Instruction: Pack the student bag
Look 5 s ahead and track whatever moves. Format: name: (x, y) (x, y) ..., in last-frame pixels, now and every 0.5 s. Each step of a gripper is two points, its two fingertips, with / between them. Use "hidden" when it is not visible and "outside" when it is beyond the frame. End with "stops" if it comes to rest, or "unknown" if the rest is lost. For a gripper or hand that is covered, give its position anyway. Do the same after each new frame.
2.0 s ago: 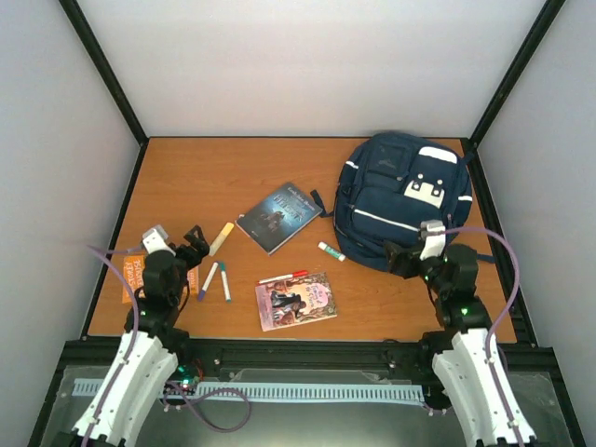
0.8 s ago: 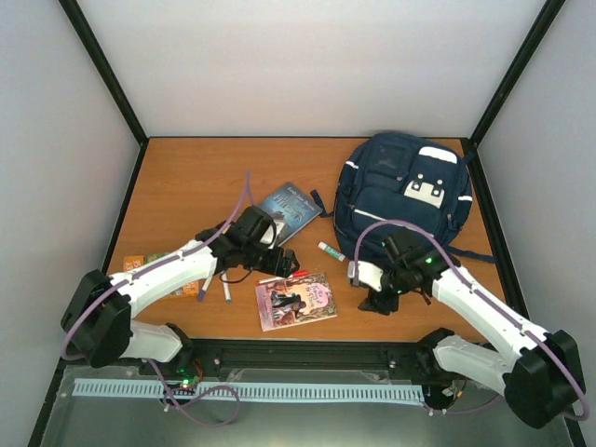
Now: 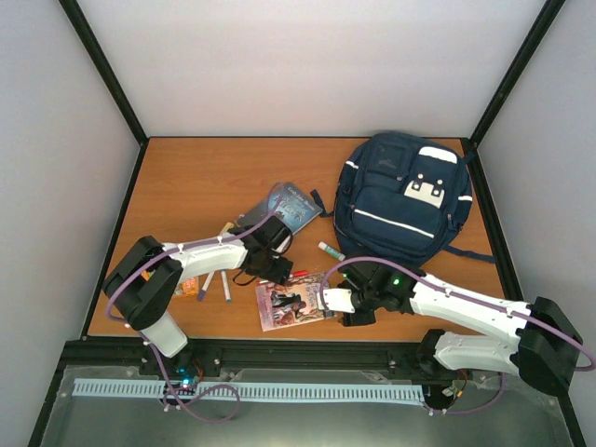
pink illustrated book: (296, 301) (296, 301) (296, 301) (296, 301) (295, 301) (299, 297) (307, 297) (307, 297) (308, 298) (309, 299) (313, 304)
red-capped white marker: (283, 277) (279, 271) (276, 264) stops
left gripper: (290, 265)/(283, 283) (290, 264)/(283, 282) (288, 257)/(284, 276) (289, 255)/(286, 277) (293, 267)/(289, 287) (295, 276)/(292, 295) (292, 284)/(290, 302) (296, 280)/(294, 297) (301, 280)/(301, 295) (304, 283)/(306, 294) (304, 297)/(306, 301)
right gripper: (341, 320)/(365, 324) (339, 320)/(363, 323) (338, 321)/(361, 325) (336, 322)/(357, 326) (332, 324)/(351, 327) (340, 307)/(357, 311) (352, 288)/(370, 293) (332, 283)/(357, 293) (332, 291)/(354, 299) stops

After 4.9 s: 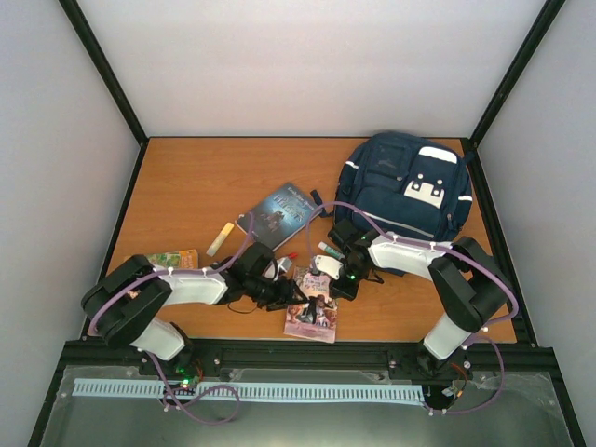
pink illustrated book: (313, 305) (312, 300) (300, 282) (293, 299) (297, 299) (301, 277) (301, 268) (301, 268) (300, 270) (304, 267) (310, 262)
left gripper: (305, 297)/(307, 302) (295, 294)/(296, 298) (286, 280)/(286, 283) (278, 295)/(278, 299) (279, 295)/(279, 299) (287, 282)/(282, 303) (268, 284)/(282, 301) (277, 286)/(283, 295) (283, 289)/(283, 292) (292, 284)/(292, 287) (298, 280)/(298, 283)
right gripper: (331, 294)/(350, 300) (332, 288)/(352, 295) (341, 248)/(359, 260) (324, 243)/(328, 270) (314, 261)/(312, 277) (315, 256)/(314, 259) (323, 244)/(325, 248) (340, 238)/(348, 242) (381, 234)/(397, 242) (392, 253)/(408, 262) (390, 251)/(408, 261)

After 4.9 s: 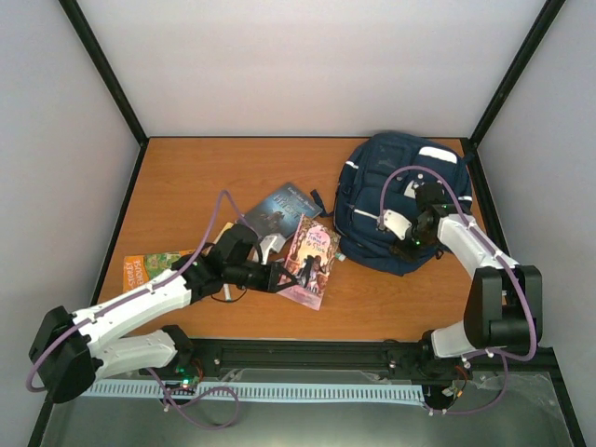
pink illustrated book: (309, 262) (312, 263) (317, 264) (334, 271) (361, 271) (385, 259) (399, 249) (395, 242) (390, 236) stops
navy backpack: (402, 202) (402, 202) (402, 202) (402, 201) (400, 204) (399, 209) (399, 213) stops
green and white glue stick: (332, 251) (332, 251) hidden (332, 251) (332, 251) (327, 258) stops
left gripper: (297, 280)/(297, 283) (301, 281)/(301, 284) (305, 281)/(305, 284) (321, 286)/(321, 289) (347, 285)/(347, 288) (372, 272)/(372, 275) (387, 261)/(387, 264) (380, 253)/(380, 256) (372, 245)/(372, 248) stops
right gripper: (390, 250)/(408, 261) (389, 251)/(406, 261) (390, 251)/(407, 260) (400, 229)/(416, 242) (409, 221)/(425, 235) (412, 224)/(428, 238) (414, 226)/(430, 241) (414, 228)/(430, 242) (413, 230)/(429, 244) (411, 232)/(427, 246) (410, 235)/(425, 249)

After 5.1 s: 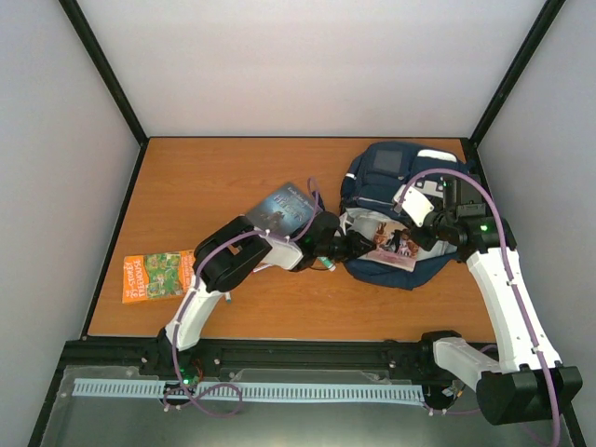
pink illustrated book: (396, 236) (395, 241) (393, 248) (392, 245) (390, 242) (390, 234) (393, 224) (391, 222) (391, 225) (391, 227) (389, 234)
navy backpack: (402, 214) (400, 218) (397, 221) (396, 220) (395, 220) (399, 220) (405, 219) (407, 220) (408, 222) (409, 224) (408, 228)
left gripper: (376, 245)/(376, 249) (373, 250)/(373, 252) (369, 254)/(369, 256) (368, 249)/(368, 252) (367, 245)/(367, 248) (367, 242)/(367, 245) (370, 229)/(370, 233) (366, 222)/(366, 229) (359, 219)/(357, 238) (352, 217)/(348, 247) (346, 230)/(348, 264)
right gripper: (410, 236)/(425, 250) (411, 237)/(426, 251) (411, 236)/(427, 250) (414, 233)/(429, 248) (415, 232)/(431, 247) (414, 236)/(431, 251) (414, 240)/(432, 255) (413, 241)/(432, 257) stops

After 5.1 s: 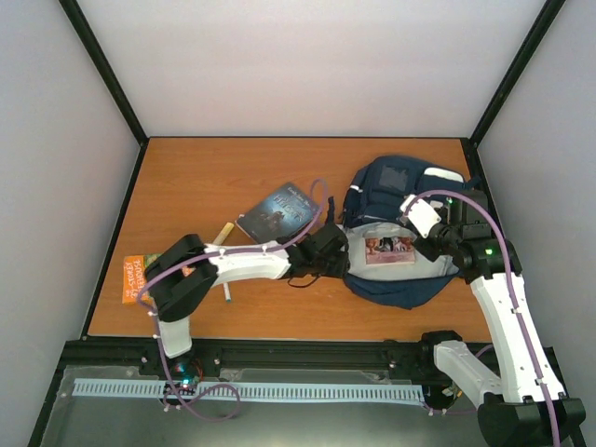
pink illustrated book: (388, 236) (387, 232) (387, 228) (388, 224) (388, 219) hidden hidden hidden hidden hidden hidden
left gripper: (345, 235)/(348, 269) (355, 248)/(358, 262) (366, 251)/(367, 264) (372, 246)/(374, 258) (372, 244)/(373, 252) (360, 249)/(361, 258) (321, 240)/(322, 261) (286, 190)/(287, 213) (284, 192)/(284, 213) (281, 194)/(281, 213) (279, 216)/(280, 237)
right gripper: (413, 244)/(430, 260) (412, 241)/(429, 258) (412, 245)/(429, 262) (412, 252)/(429, 268) (411, 260)/(428, 276) (408, 273)/(426, 287) (402, 295)/(423, 307) (385, 279)/(407, 292) (370, 257)/(390, 271) (355, 235)/(373, 249) (337, 234)/(356, 243)

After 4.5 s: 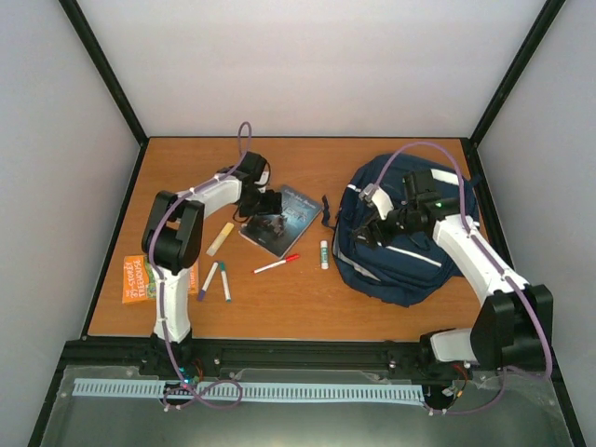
dark blue book: (281, 221) (282, 224) (285, 225) (287, 225) (287, 224) (288, 223) (289, 220) (289, 221) (287, 221) (292, 228) (301, 238)
left gripper: (281, 194)/(281, 213) (279, 218)/(280, 239) (278, 220)/(281, 242) (273, 216)/(278, 237) (268, 210)/(277, 228) (267, 203)/(281, 217) (261, 201)/(279, 212) (268, 209)/(280, 218) (276, 218)/(282, 224) (283, 229)/(286, 234) (291, 242)/(291, 247)
right gripper: (354, 234)/(372, 248) (336, 234)/(355, 243) (320, 227)/(337, 234) (311, 222)/(325, 227) (310, 222)/(322, 225) (310, 223)/(322, 225) (310, 222)/(322, 225) (309, 223)/(321, 226) (308, 225)/(320, 227) (328, 212)/(332, 223) (368, 187)/(357, 214)

